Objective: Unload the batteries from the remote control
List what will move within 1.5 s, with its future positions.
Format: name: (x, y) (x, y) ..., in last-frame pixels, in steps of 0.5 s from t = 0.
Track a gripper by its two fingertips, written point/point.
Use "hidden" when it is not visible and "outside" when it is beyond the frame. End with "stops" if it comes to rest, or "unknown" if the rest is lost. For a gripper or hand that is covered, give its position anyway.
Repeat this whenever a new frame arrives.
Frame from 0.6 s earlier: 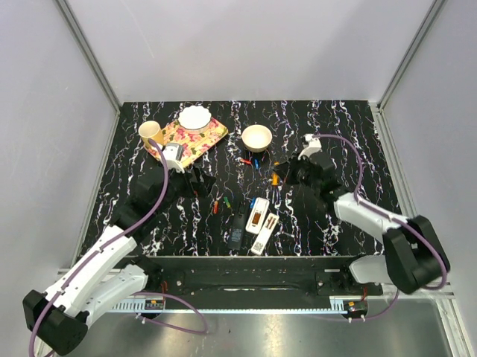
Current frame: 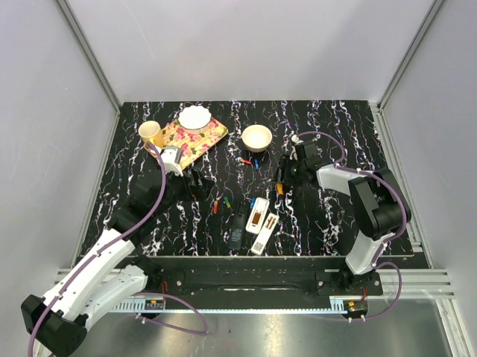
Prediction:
left gripper: (214, 182)/(204, 199) (213, 185)/(202, 202) (198, 175)/(193, 191) (181, 164)/(184, 178)
right gripper: (274, 181)/(285, 189) (273, 177)/(286, 187) (288, 176)/(296, 191) (303, 178)/(307, 196)

